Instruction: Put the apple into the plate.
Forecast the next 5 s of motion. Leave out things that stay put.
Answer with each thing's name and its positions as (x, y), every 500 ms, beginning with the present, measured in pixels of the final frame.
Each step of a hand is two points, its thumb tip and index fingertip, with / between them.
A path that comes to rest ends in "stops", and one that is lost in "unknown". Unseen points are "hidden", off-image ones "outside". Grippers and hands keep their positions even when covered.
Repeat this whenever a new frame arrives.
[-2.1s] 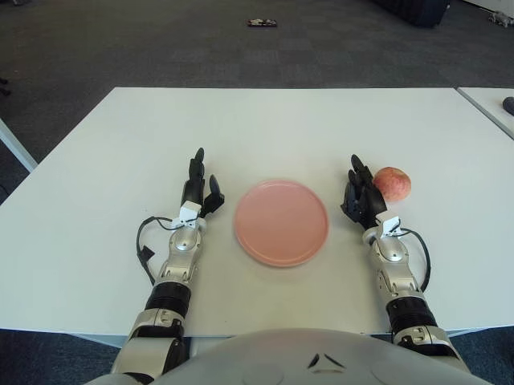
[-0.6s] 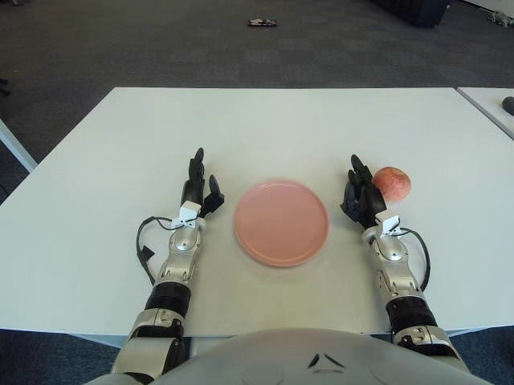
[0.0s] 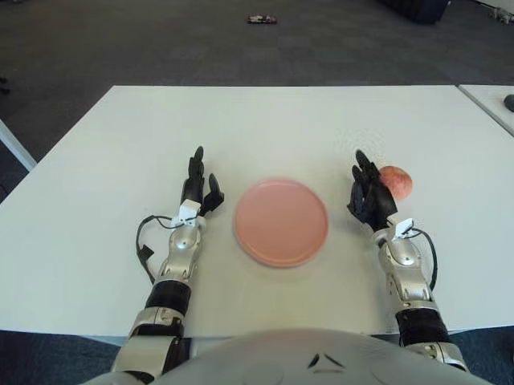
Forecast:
right robot hand: (356, 182)/(358, 151) (375, 154)/(385, 103) (381, 135)/(397, 69) (392, 127)/(418, 58) (403, 120)/(440, 48) (390, 136)/(421, 66) (386, 157)/(399, 86) (386, 166)/(390, 97) (387, 178)/(385, 114) (388, 189)/(380, 131) (388, 194)/(377, 139)

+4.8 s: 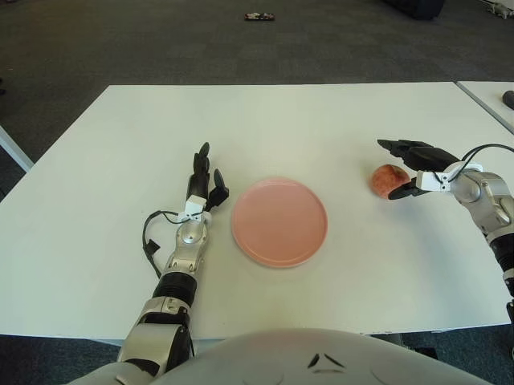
right robot hand: (389, 197)/(377, 141) (388, 191)/(377, 135) (388, 191)/(377, 135) (388, 191)/(377, 135) (388, 191)/(377, 134) (388, 191)/(377, 134) (386, 198)/(375, 143) (386, 202)/(374, 148) (388, 201)/(377, 148) (388, 200)/(379, 153) (389, 199)/(381, 158)

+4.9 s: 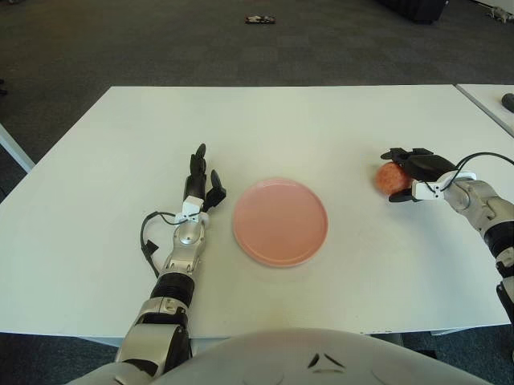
red apple: (394, 179) (395, 179) (397, 179) (399, 180) (399, 181) (394, 160) (379, 138) (357, 124) (317, 155) (302, 181) (300, 195)
right robot hand: (389, 199)/(381, 157) (390, 199)/(384, 159) (390, 200)/(387, 162) (392, 201)/(390, 164) (391, 201)/(390, 164) (382, 182)/(386, 140) (363, 162)/(371, 115) (340, 150)/(350, 98) (308, 184)/(304, 130) (300, 211)/(285, 159) (300, 226)/(280, 175)

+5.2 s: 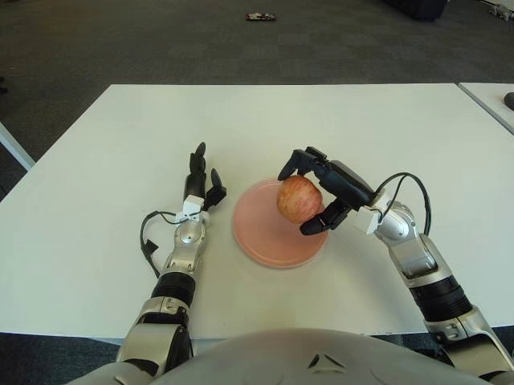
red apple: (300, 199) (297, 206) (297, 214) (298, 216) (297, 215) (296, 212) (295, 210) (294, 208) (294, 206) (284, 206) (266, 213)
right robot hand: (300, 230)/(279, 180) (300, 237)/(276, 188) (301, 243)/(277, 197) (300, 242)/(279, 198) (299, 240)/(280, 197) (299, 236)/(281, 193) (297, 235)/(281, 192) (299, 233)/(278, 184) (302, 231)/(275, 176) (303, 232)/(275, 172) (311, 220)/(283, 157)

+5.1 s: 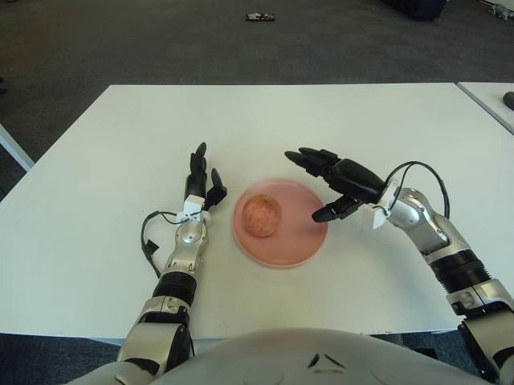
red apple: (262, 215) (260, 210) (259, 205) (254, 205) (256, 212) (260, 217) stops
right robot hand: (312, 217)/(285, 153) (325, 182)/(318, 127) (338, 147)/(352, 100) (345, 146)/(361, 108) (345, 158)/(359, 129) (345, 163)/(357, 138) (349, 162)/(358, 141) (353, 161)/(360, 144) (351, 165)/(361, 146) (349, 169)/(361, 148) (349, 170)/(359, 147)

